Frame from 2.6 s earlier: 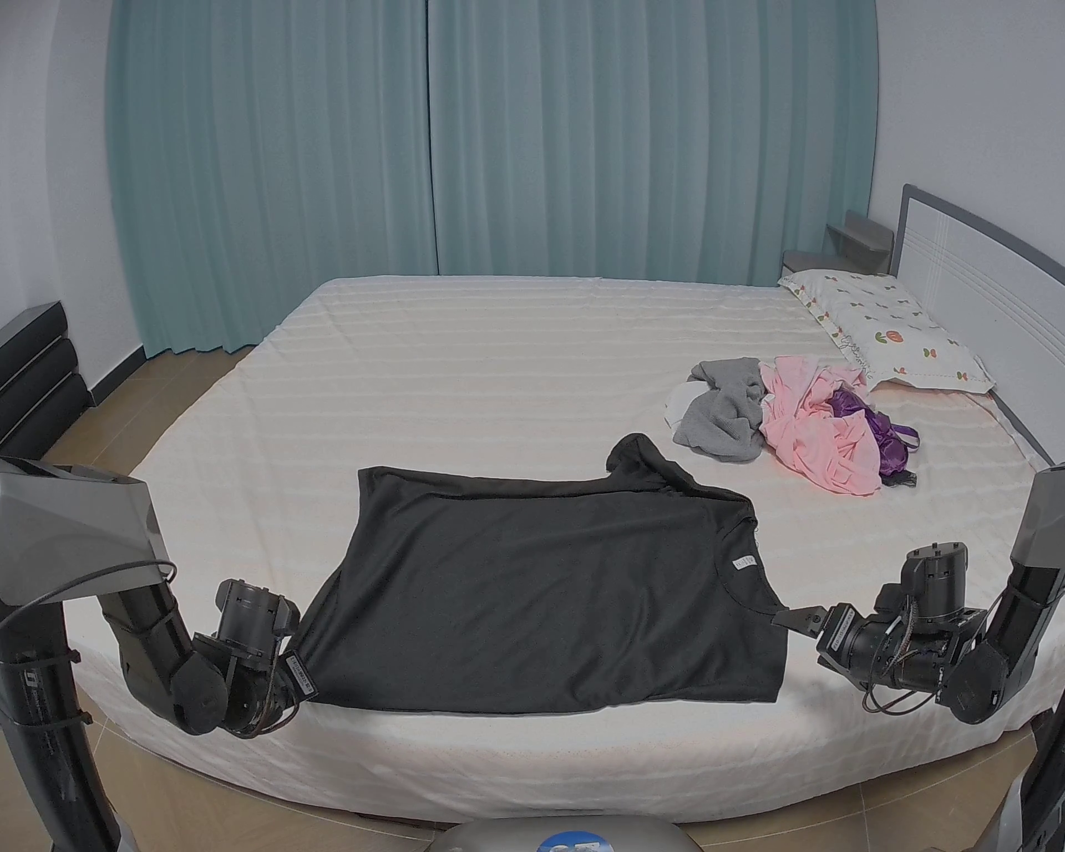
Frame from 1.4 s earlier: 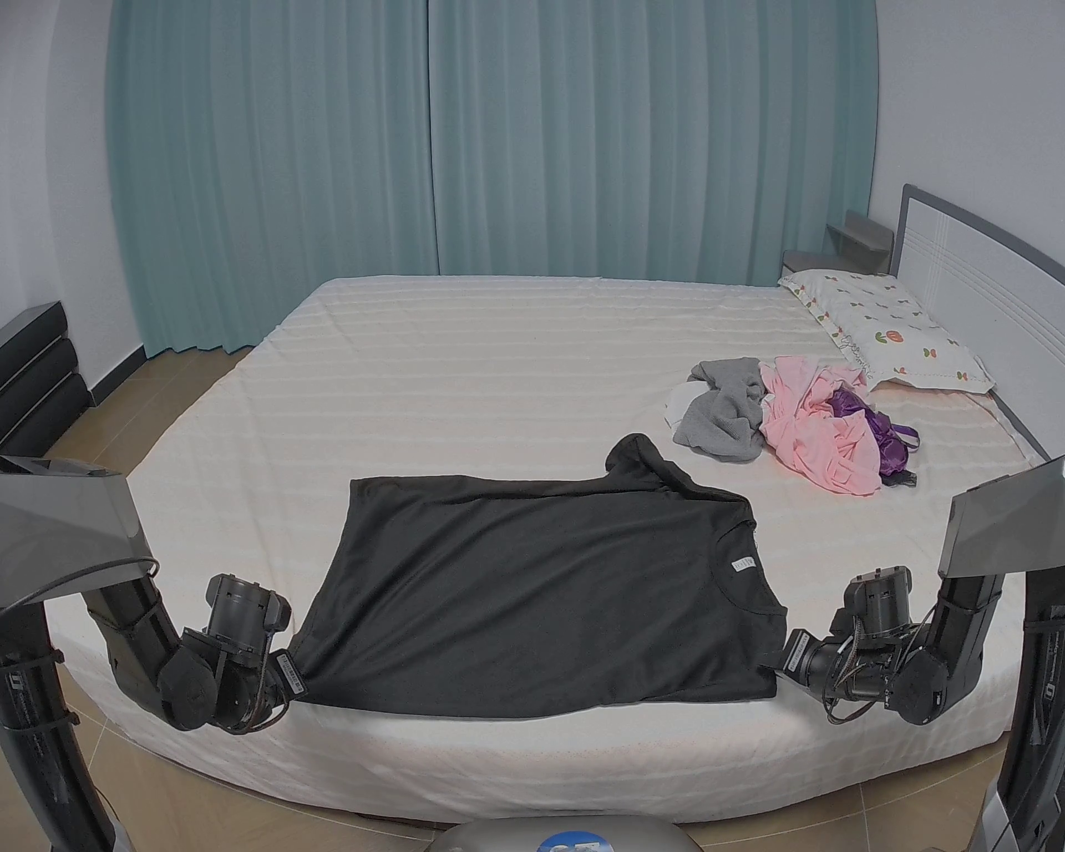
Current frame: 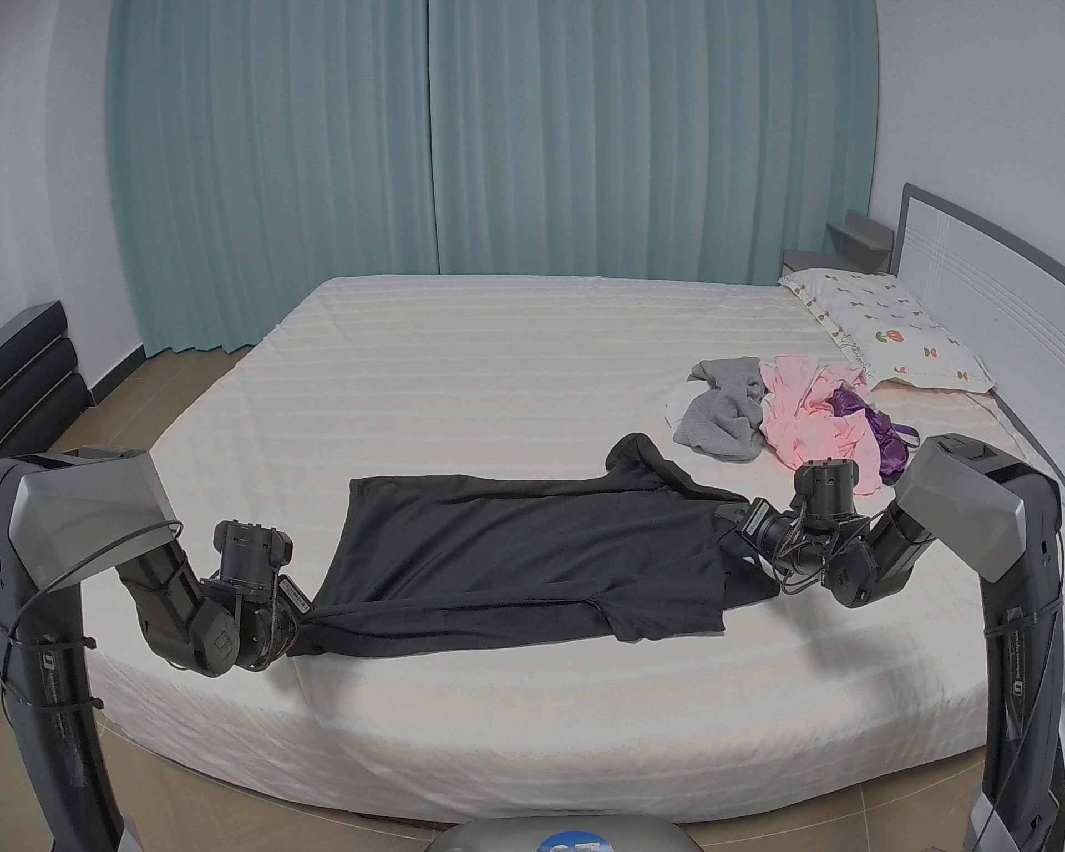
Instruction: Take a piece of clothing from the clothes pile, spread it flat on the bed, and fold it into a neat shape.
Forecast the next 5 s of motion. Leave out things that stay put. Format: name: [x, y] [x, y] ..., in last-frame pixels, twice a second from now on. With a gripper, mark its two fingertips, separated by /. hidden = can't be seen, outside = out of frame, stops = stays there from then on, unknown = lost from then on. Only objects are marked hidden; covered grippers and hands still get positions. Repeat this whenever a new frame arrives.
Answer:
black T-shirt: [548, 559] [548, 559] [548, 559] [548, 560] [551, 567] [554, 582] [558, 596] stops
robot's left gripper: [278, 613]/[281, 610] [281, 618]/[283, 616] [281, 618]/[284, 616] [281, 618]/[284, 615] [279, 628]/[282, 625] [275, 656]/[279, 655] [282, 672]/[286, 671] [281, 678]/[285, 677] [282, 681]/[286, 680] stops
robot's right gripper: [721, 513]/[754, 544] [714, 552]/[761, 589] [683, 611]/[735, 642] [699, 612]/[712, 620] [739, 639]/[742, 641] [789, 708]/[792, 710] [766, 718]/[822, 736] [747, 675]/[800, 695] [746, 665]/[798, 688] [743, 663]/[793, 686] [784, 680]/[787, 681]

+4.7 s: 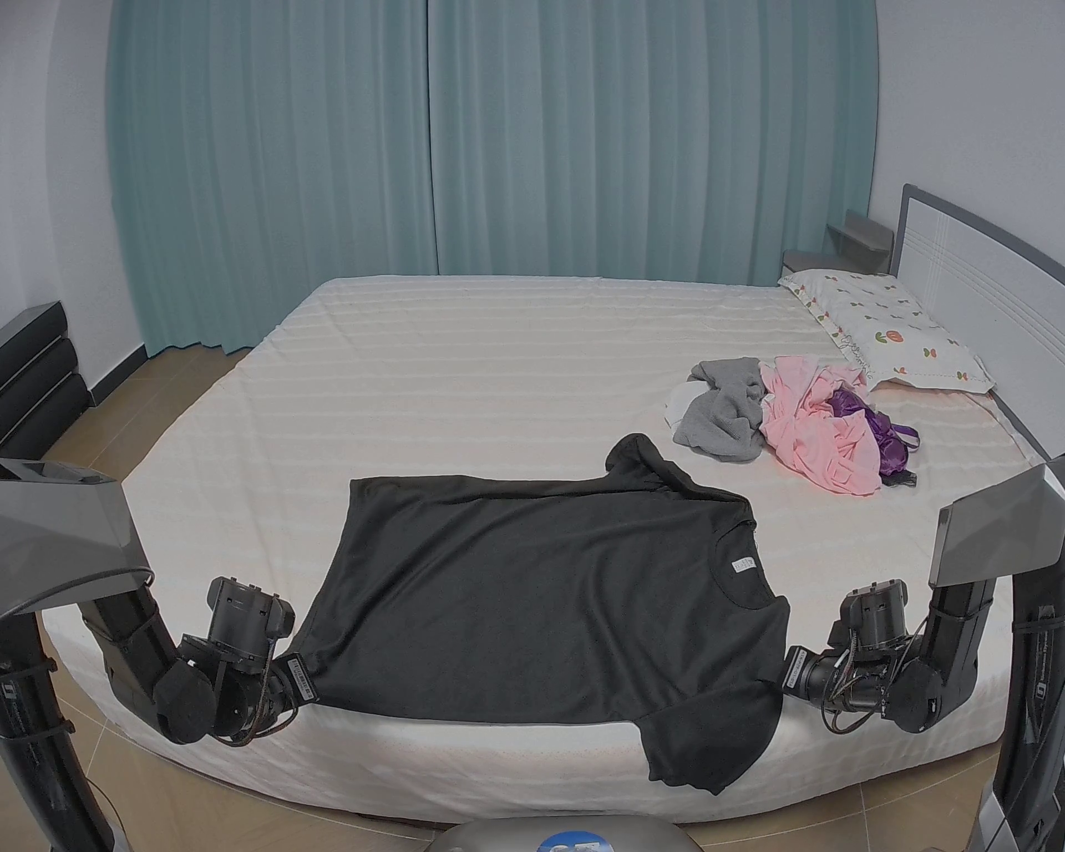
black T-shirt: [559, 602] [561, 603] [561, 605] [557, 607] [558, 607] [564, 608] [577, 621] [577, 638] [576, 656] stops
robot's left gripper: [282, 685]/[286, 683] [283, 695]/[287, 694] [278, 700]/[298, 694] [245, 690]/[314, 663] [239, 667]/[306, 635] [241, 665]/[308, 632] [264, 665]/[329, 628] [269, 661]/[333, 621] [299, 583]/[357, 536] [325, 520]/[374, 473] [350, 526]/[395, 483]
robot's right gripper: [763, 673]/[782, 681] [791, 680]/[794, 682] [786, 677]/[800, 684] [779, 633]/[826, 666] [787, 616]/[831, 652] [787, 613]/[831, 649] [787, 611]/[831, 647] [787, 610]/[831, 647] [784, 609]/[826, 648] [779, 611]/[819, 653] [773, 616]/[813, 657]

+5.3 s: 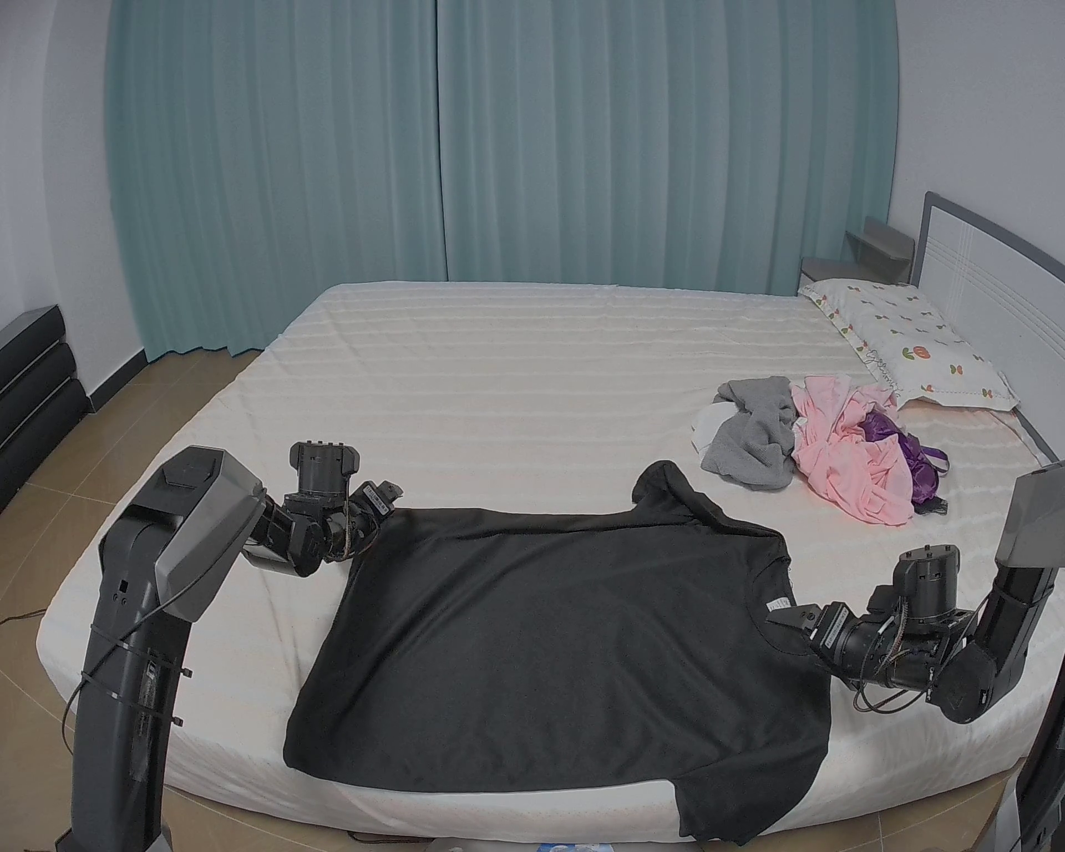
robot's left gripper: [351, 533]/[395, 491] [345, 536]/[388, 496] [352, 508]/[354, 506] [331, 491]/[333, 489] [325, 489]/[328, 487] [326, 493]/[329, 491] stops
robot's right gripper: [772, 618]/[812, 659] [769, 621]/[810, 661] [766, 616]/[806, 658] [745, 567]/[785, 610] [705, 512]/[749, 553] [664, 514]/[711, 550] [649, 506]/[697, 541] [675, 473]/[720, 509] [714, 456]/[758, 489] [699, 483]/[747, 508] [726, 486]/[729, 487]

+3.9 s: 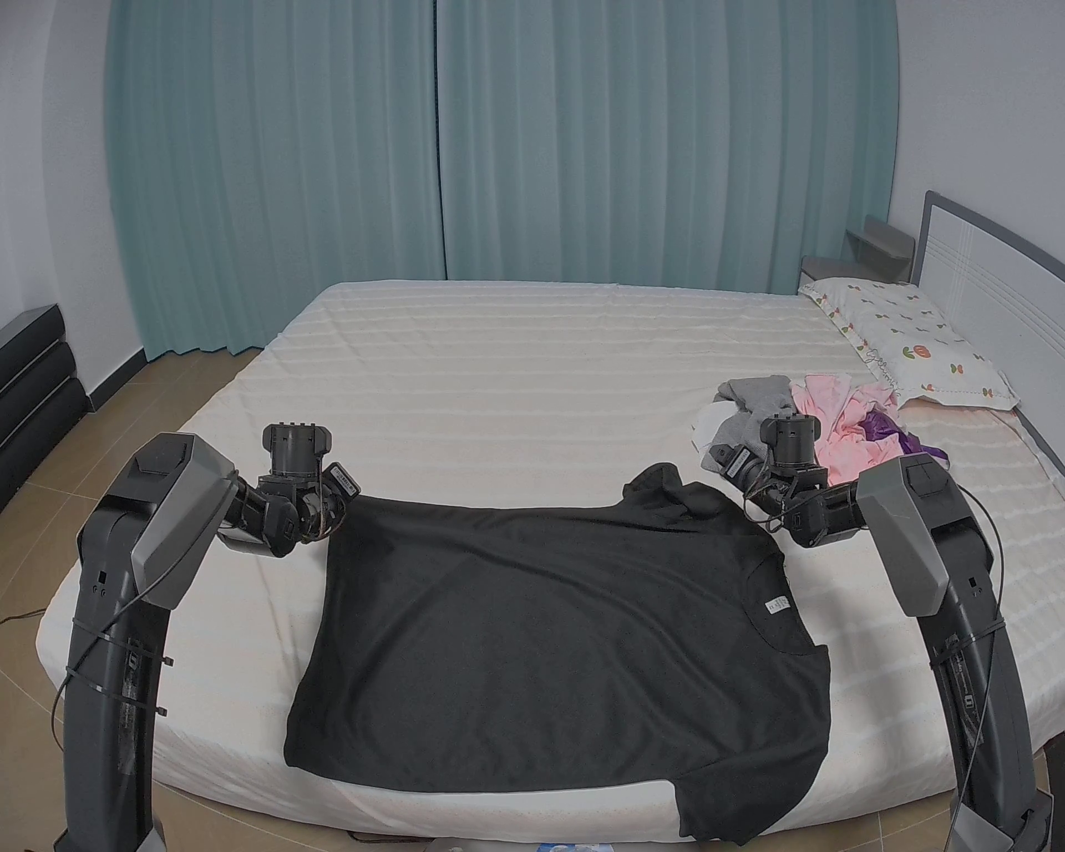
black T-shirt: [567, 647] [567, 647] [567, 647] [562, 642] [559, 640] [561, 642] [563, 642] [563, 634] [564, 624] [566, 616] [567, 607]
robot's left gripper: [333, 496]/[335, 493] [330, 496]/[333, 494] [331, 497]/[334, 495] [326, 479]/[328, 477] [316, 467]/[318, 465] [320, 478]/[323, 476] [321, 482]/[323, 479] [320, 481]/[322, 479] [317, 467]/[320, 464] [315, 447]/[317, 444] [324, 459]/[326, 457]
robot's right gripper: [714, 454]/[757, 489] [703, 478]/[749, 504] [724, 491]/[727, 494] [743, 460]/[746, 462] [755, 439]/[757, 441] [695, 470]/[741, 496] [698, 492]/[713, 500] [729, 468]/[731, 470] [755, 412]/[757, 414] [768, 394]/[770, 396] [754, 428]/[757, 430]

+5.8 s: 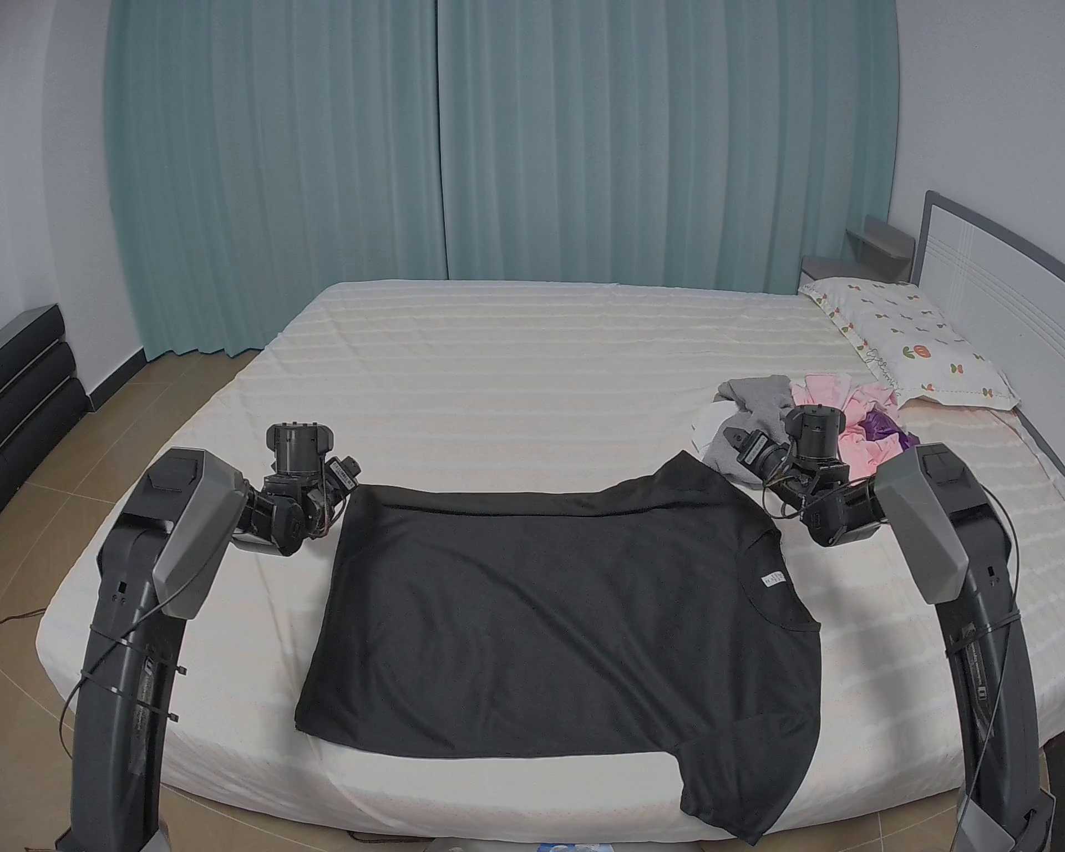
black T-shirt: [574, 626] [574, 626] [574, 626] [574, 626] [574, 610] [572, 599] [567, 595] [561, 596] stops
robot's left gripper: [306, 504]/[351, 465] [292, 536]/[339, 490] [283, 632]/[336, 578] [289, 672]/[340, 616] [293, 678]/[345, 622] [308, 684]/[358, 625] [305, 690]/[355, 634] [291, 694]/[340, 642] [293, 691]/[316, 666] [279, 699]/[282, 697] [278, 700]/[282, 698]
robot's right gripper: [731, 435]/[773, 469] [751, 480]/[794, 518] [782, 588]/[826, 631] [784, 635]/[825, 677] [780, 646]/[821, 687] [779, 648]/[821, 688] [779, 649]/[821, 689] [777, 655]/[819, 694] [777, 656]/[819, 695] [776, 660]/[819, 698] [767, 675]/[812, 712]

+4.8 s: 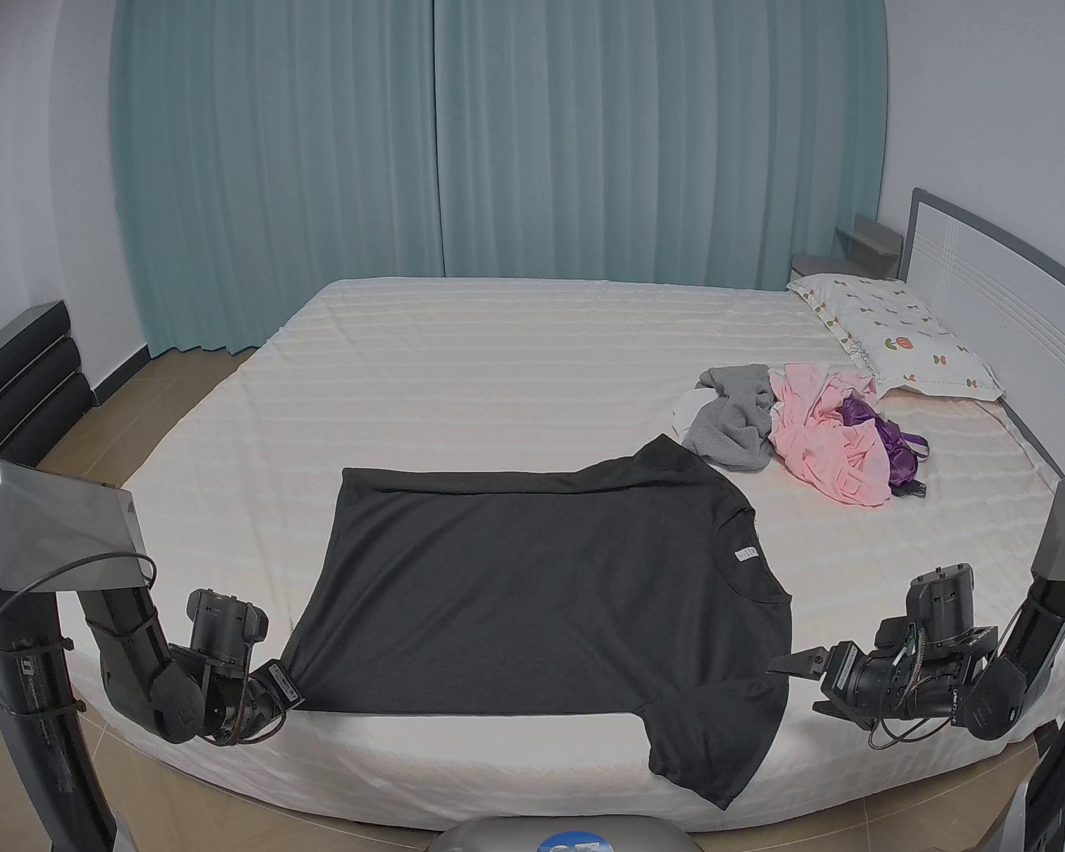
robot's left gripper: [277, 701]/[281, 699] [280, 700]/[283, 698] [280, 700]/[283, 698] [280, 703]/[283, 701] [277, 712]/[281, 710] [279, 688]/[283, 686] [287, 667]/[290, 665] stops
robot's right gripper: [772, 667]/[816, 705] [757, 675]/[802, 710] [750, 672]/[797, 706] [781, 688]/[783, 689] [807, 692]/[809, 694] [800, 645]/[802, 647] [760, 615]/[791, 640] [747, 657]/[793, 676] [729, 667]/[777, 682] [725, 677]/[775, 689] [757, 688]/[760, 689]

